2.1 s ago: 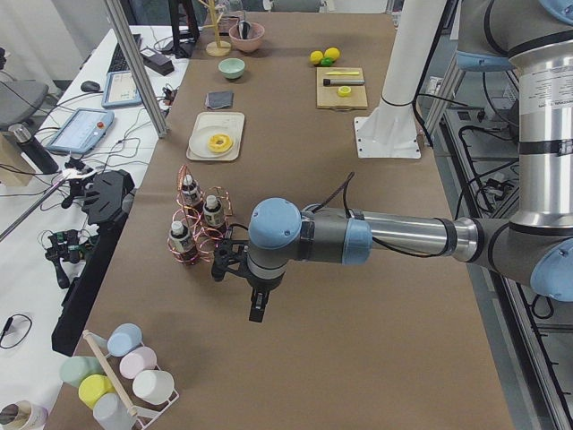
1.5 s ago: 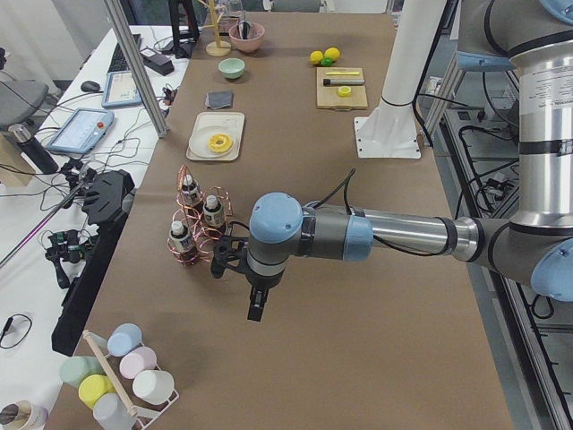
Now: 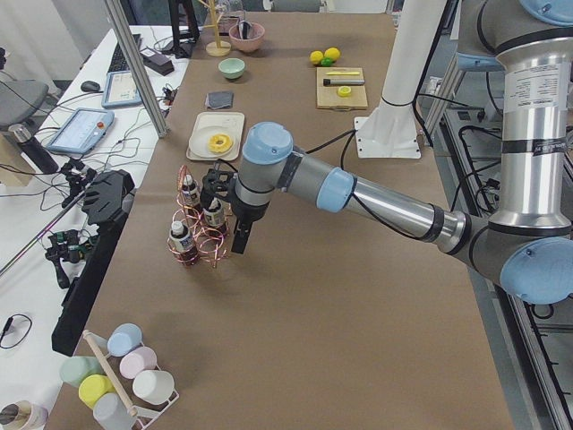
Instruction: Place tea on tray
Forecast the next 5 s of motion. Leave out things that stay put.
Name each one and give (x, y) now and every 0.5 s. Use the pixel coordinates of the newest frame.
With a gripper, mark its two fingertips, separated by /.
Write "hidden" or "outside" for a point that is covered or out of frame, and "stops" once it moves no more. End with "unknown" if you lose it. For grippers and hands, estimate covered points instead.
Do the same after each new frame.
tea bottle with white cap: (214, 216) (214, 216) (214, 216) (214, 216) (214, 216) (219, 205) (230, 183) (240, 160) (263, 142) (279, 131) (285, 124)
tea bottle with white cap: (184, 243) (184, 243) (184, 243) (184, 243) (184, 243) (186, 242) (191, 242) (197, 241) stops
robot's left gripper: (235, 243)/(243, 214) (223, 220)/(230, 196) (215, 205)/(219, 184) (211, 209)/(215, 191) (208, 209)/(212, 193) (210, 205)/(211, 197) (209, 189)/(211, 181) (228, 145)/(229, 138) (261, 122)/(260, 115) (280, 118)/(279, 113) (286, 111)/(285, 105)

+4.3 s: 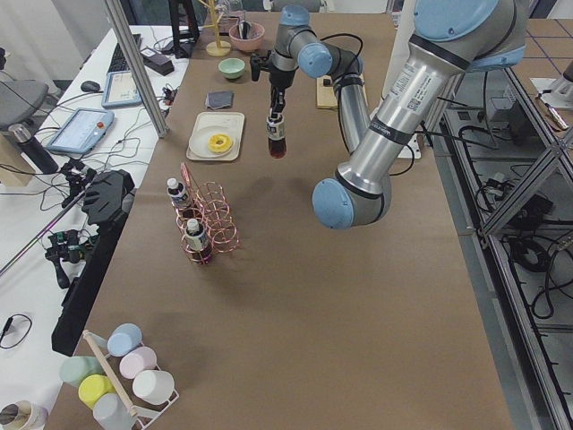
tea bottle with white cap: (277, 133) (283, 127) (288, 121) (290, 119) (290, 119) (290, 121) (290, 121) (290, 121) (290, 121) (290, 121) (283, 118)
robot's left gripper: (272, 119)/(271, 113) (285, 116)/(284, 111) (286, 107)/(285, 102) (288, 105)/(288, 100) (290, 107)/(289, 102) (291, 107)/(289, 94) (282, 109)/(282, 94) (257, 130)/(261, 114) (238, 150)/(246, 134) (235, 153)/(243, 137) (233, 154)/(241, 138)
robot's right gripper: outside outside outside outside outside outside (270, 7)/(270, 2) (275, 42)/(278, 37) (284, 82)/(287, 72) (287, 100)/(288, 89) (290, 107)/(291, 98)

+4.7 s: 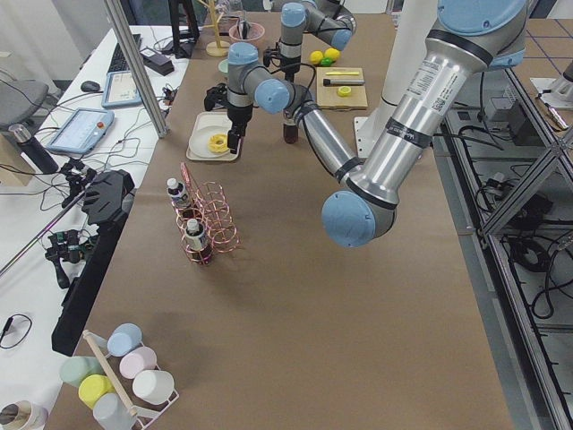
tea bottle with white cap: (290, 121) (280, 116) (269, 111) (248, 104) (216, 98) (212, 100) (213, 101) (214, 102) hidden hidden hidden
robot's left gripper: (234, 154)/(242, 137) (233, 154)/(241, 138) (233, 153)/(241, 137) (246, 160)/(254, 142) (253, 159)/(260, 140) (253, 160)/(260, 140) (253, 160)/(260, 141) (252, 161)/(259, 142) (235, 186)/(244, 166) (212, 217)/(224, 192) (212, 240)/(224, 212)
robot's right gripper: (288, 104)/(289, 93) (291, 107)/(291, 101) (281, 100)/(282, 96) (232, 85)/(233, 81) (210, 83)/(211, 79) (208, 84)/(210, 80) (211, 88)/(212, 83) (208, 79)/(210, 70) (216, 38)/(216, 29) (246, 0)/outside outside

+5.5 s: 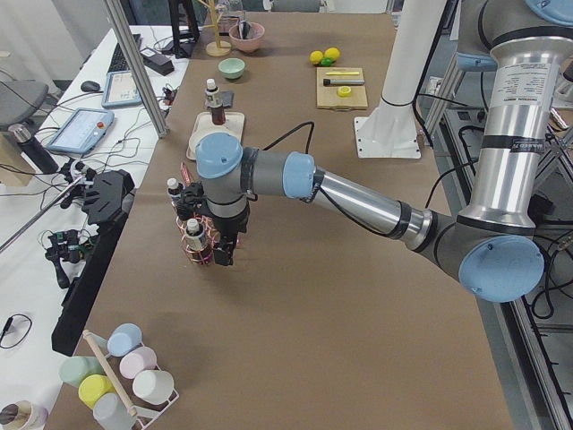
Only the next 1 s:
robot's left gripper: (229, 263)/(242, 234) (240, 272)/(251, 239) (248, 277)/(257, 244)

